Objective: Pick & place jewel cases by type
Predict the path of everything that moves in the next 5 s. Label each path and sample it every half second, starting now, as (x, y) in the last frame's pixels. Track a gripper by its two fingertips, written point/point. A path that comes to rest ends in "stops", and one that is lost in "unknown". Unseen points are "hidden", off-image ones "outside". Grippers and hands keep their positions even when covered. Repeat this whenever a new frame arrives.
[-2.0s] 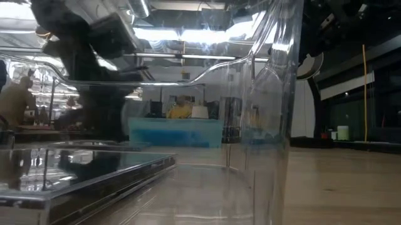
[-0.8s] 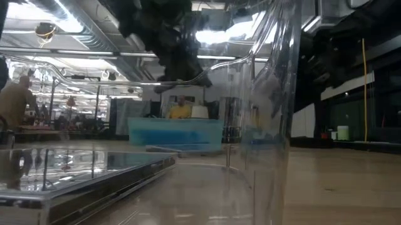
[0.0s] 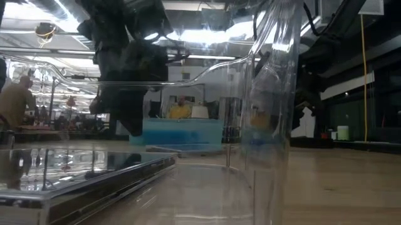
clear jewel case: (185, 149) (191, 149) (197, 149) (204, 149) (210, 149) (210, 149) (208, 149) (207, 149) (205, 146) (203, 139) (205, 129)
robot's left gripper: (137, 134)/(137, 134) (151, 152)/(151, 152) (166, 149)/(166, 149) (169, 137)/(169, 137) (148, 135)/(149, 135) (162, 129)/(169, 124) (154, 140)/(171, 126) (166, 156)/(183, 141) (172, 147)/(187, 132) (179, 122)/(192, 107) (190, 101)/(200, 84)
robot's right gripper: (262, 144)/(262, 144) (258, 148)/(258, 148) (258, 148)/(258, 148) (259, 148)/(259, 149) (256, 150)/(256, 150) (253, 152)/(253, 152) (246, 153)/(246, 153) (245, 153)/(245, 153) (245, 152)/(244, 152) (244, 152)/(244, 152) (241, 150)/(240, 150)

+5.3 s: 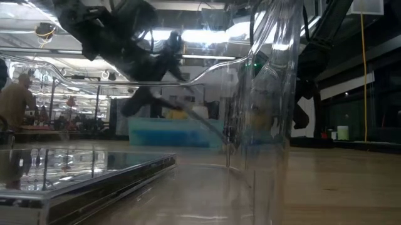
clear jewel case: (206, 124) (203, 123) (202, 122) (201, 113) (184, 87) (144, 54) hidden hidden hidden hidden hidden
robot's left gripper: (183, 110)/(195, 93) (176, 118)/(186, 107) (190, 119)/(194, 114) (195, 110)/(196, 108) (176, 80)/(177, 79) (136, 50)/(136, 49) outside outside outside outside outside
robot's right gripper: (240, 150)/(240, 150) (241, 150)/(241, 150) (241, 150)/(241, 150) (242, 150)/(241, 150) (243, 119)/(243, 119) (242, 96)/(242, 96) (240, 93)/(240, 93) (235, 86)/(235, 87) (235, 86)/(235, 86) (235, 86)/(235, 86) (239, 76)/(239, 77)

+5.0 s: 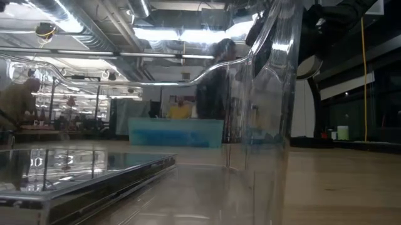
clear jewel case: hidden hidden hidden (179, 7) (149, 17) (78, 57) (63, 74) (47, 95) (34, 120) (70, 160) (70, 160)
clear plastic bin: (139, 122) (139, 122) (137, 122) (130, 122) stops
robot's left gripper: outside outside outside outside outside outside (26, 6)/outside outside outside outside (45, 31)/(55, 15)
robot's right gripper: (239, 76)/(239, 77) (250, 58)/(249, 58) (248, 54)/(247, 55) (249, 57)/(249, 58) (250, 59)/(250, 60) (254, 65)/(254, 65) (258, 63)/(257, 63) (259, 65)/(259, 65) (261, 67)/(261, 67) (273, 77)/(273, 78) (330, 57)/(329, 58)

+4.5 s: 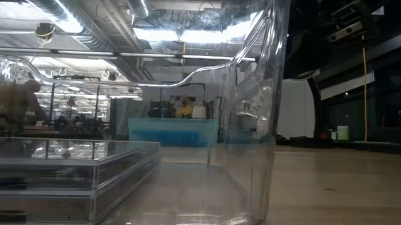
slim jewel case with black spine: hidden hidden hidden hidden (375, 172) (311, 162) (254, 154) (253, 154) (252, 154) stops
robot's left gripper: outside (45, 31)/(55, 15) (62, 58)/(69, 54) (65, 59)/(72, 55) (68, 57)/(75, 53) (70, 56)/(77, 51) (70, 56)/(77, 51) (80, 53)/(88, 48) (85, 58)/(94, 54) stops
robot's right gripper: (273, 77)/(273, 78) (330, 57)/(329, 58) outside outside outside (287, 150)/(287, 150) (239, 122)/(239, 122) (295, 158)/(295, 158) (283, 144)/(283, 144) (255, 118)/(255, 118) (317, 119)/(316, 120)

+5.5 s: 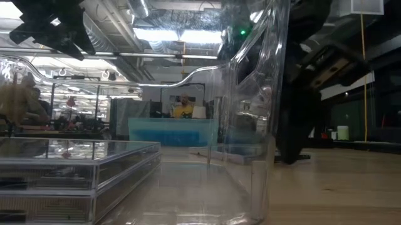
slim jewel case with black spine: (249, 154) (243, 153) (235, 150) (234, 149) (234, 149) (234, 149) (234, 149) (228, 149) (218, 149) (210, 149) (208, 148)
robot's left gripper: (84, 59)/(94, 55) (86, 59)/(95, 55) (87, 59)/(96, 54) (91, 64)/(102, 59) (120, 87)/(138, 72) (147, 101)/(162, 86) (154, 127)/(170, 112) (161, 125)/(176, 109) (161, 125)/(176, 110) (161, 142)/(176, 129) (174, 156)/(189, 140)
robot's right gripper: (288, 157)/(287, 157) (234, 158)/(234, 158) (205, 144)/(205, 144) (204, 106)/(204, 106) (258, 134)/(258, 134) (278, 149)/(278, 149) (263, 142)/(263, 142) (270, 146)/(270, 146) (258, 153)/(257, 153) (243, 152)/(242, 152) (243, 152)/(243, 152)

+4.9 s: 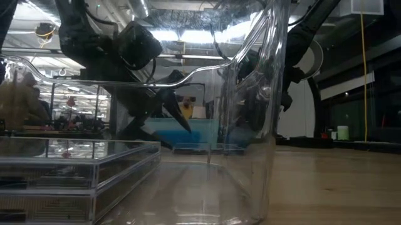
slim jewel case with black spine: (209, 149) (206, 148) (207, 145) (213, 129) (212, 129) (208, 130) (196, 109) (182, 77) hidden hidden hidden
robot's left gripper: (173, 156)/(188, 141) (180, 142)/(194, 128) (185, 137)/(197, 122) (203, 101)/(211, 84) (196, 120)/(206, 104) (193, 123)/(195, 121) (190, 111)/(191, 110) (168, 40)/(169, 38) outside outside outside
robot's right gripper: (242, 152)/(242, 152) (242, 152)/(242, 152) (245, 153)/(245, 153) (243, 152)/(243, 152) (242, 152)/(242, 152) (243, 152)/(242, 152) (263, 143)/(262, 143) (257, 117)/(257, 118) (234, 82)/(234, 83) (224, 60)/(224, 60) (224, 54)/(224, 55)

